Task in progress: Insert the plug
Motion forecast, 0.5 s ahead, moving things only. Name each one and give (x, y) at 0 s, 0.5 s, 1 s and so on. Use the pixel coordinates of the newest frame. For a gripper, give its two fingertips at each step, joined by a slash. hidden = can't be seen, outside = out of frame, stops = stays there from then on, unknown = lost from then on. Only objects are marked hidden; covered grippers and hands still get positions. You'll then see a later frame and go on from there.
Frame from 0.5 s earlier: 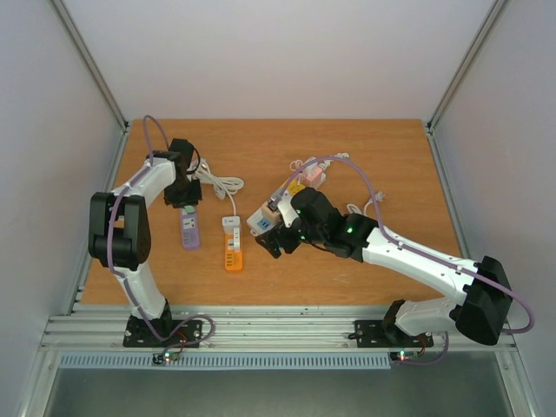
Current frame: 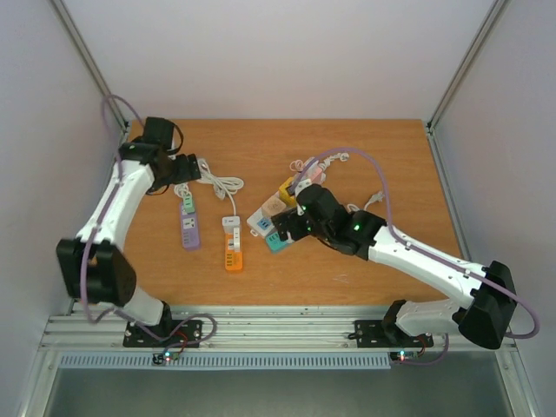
robot's left gripper: (164, 183)/(196, 175) (145, 203)/(179, 194)
robot's right gripper: (275, 225)/(300, 201) (331, 201)/(367, 190)

